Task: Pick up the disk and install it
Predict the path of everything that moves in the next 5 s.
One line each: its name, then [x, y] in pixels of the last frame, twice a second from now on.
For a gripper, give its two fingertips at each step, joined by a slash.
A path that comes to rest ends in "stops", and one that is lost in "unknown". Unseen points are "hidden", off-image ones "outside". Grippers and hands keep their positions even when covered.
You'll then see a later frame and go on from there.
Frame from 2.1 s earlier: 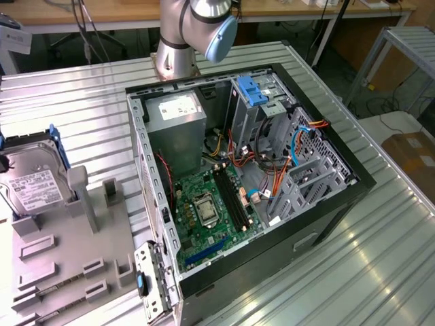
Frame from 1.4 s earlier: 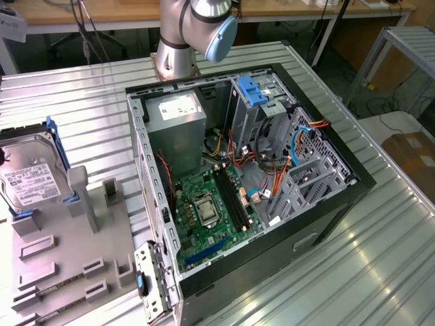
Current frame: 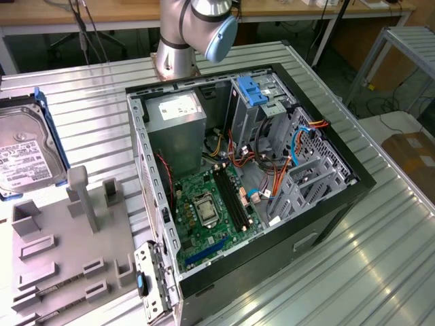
hard disk in blue caddy: [19, 147] [16, 138] [11, 128] [7, 117] [4, 98] [2, 78] [0, 62] [0, 61] [0, 60] [1, 59] [8, 57]

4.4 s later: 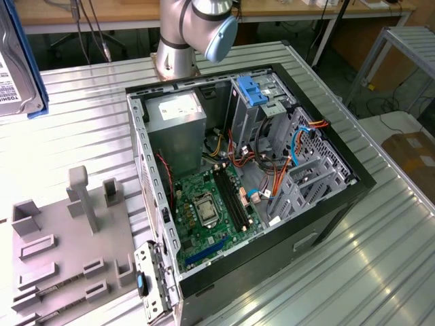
hard disk in blue caddy: [0, 59] [7, 57] [13, 56] [20, 54] [28, 53] [37, 51] [46, 50] [56, 49] [66, 48] [76, 47] [86, 45]

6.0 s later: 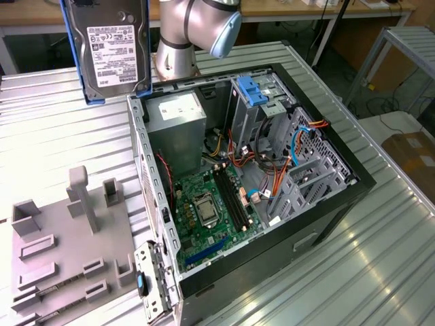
hard disk in blue caddy: [109, 43] [120, 42] [128, 41] [135, 40] [142, 40] [148, 43] [156, 47] [164, 50] [168, 50] [177, 49] [188, 49]
gripper: outside [6, 8]/[9, 20] [17, 8]/[21, 19] [29, 7]/[34, 18] [41, 7]/[46, 17] [49, 11]/[54, 23] [64, 16]/[70, 27] [72, 17]/[78, 28] [79, 17]/[86, 28] [97, 16]/[104, 27] [113, 16]/[121, 26]

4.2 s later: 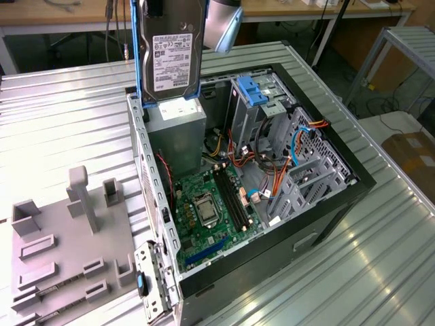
hard disk in blue caddy: [170, 50] [182, 48] [191, 49] [199, 51] [205, 52] [212, 54] [217, 56] [222, 58] [227, 60] [231, 62] [232, 62]
gripper: [85, 16]/[92, 27] [104, 16]/[111, 26] [117, 17]/[125, 27] [125, 19]/[133, 29] [135, 21]/[144, 31] [145, 22]/[154, 32] [153, 24]/[162, 34] [159, 26]/[168, 36] [168, 28]/[178, 38] [173, 29]/[182, 39] [173, 29]/[183, 39]

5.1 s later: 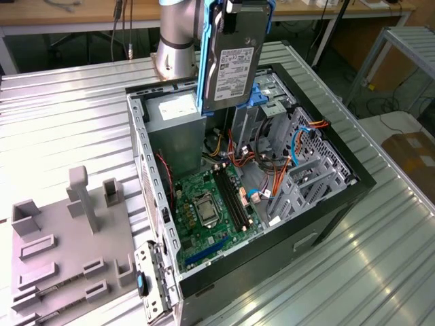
hard disk in blue caddy: [232, 62] [233, 63] [235, 66] [241, 71] [249, 73] [255, 75] [260, 77] [264, 82] [270, 85] [277, 89] [284, 92]
gripper: [173, 29]/[183, 39] [174, 29]/[183, 40] [179, 33]/[189, 44] [187, 39]/[197, 50] [199, 39]/[210, 49] [208, 39]/[219, 49] [214, 43]/[225, 53] [221, 49]/[232, 59] [229, 54]/[241, 65] [240, 54]/[253, 64] [247, 55]/[259, 65]

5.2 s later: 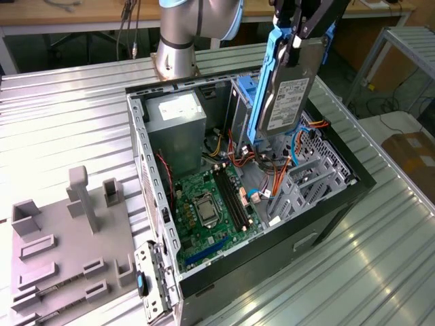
hard disk in blue caddy: [286, 93] [295, 101] [304, 109] [308, 113] [308, 113] [309, 112] [312, 112] [315, 113] [319, 115] [322, 118] [324, 120]
gripper: [249, 56]/[261, 66] [272, 72]/[286, 82] [278, 72]/[292, 83] [278, 72]/[292, 83] [278, 72]/[292, 83] [278, 72]/[292, 83] [284, 72]/[298, 83] [288, 73]/[302, 84] [294, 76]/[308, 87] [297, 78]/[311, 90] [302, 81]/[316, 92]

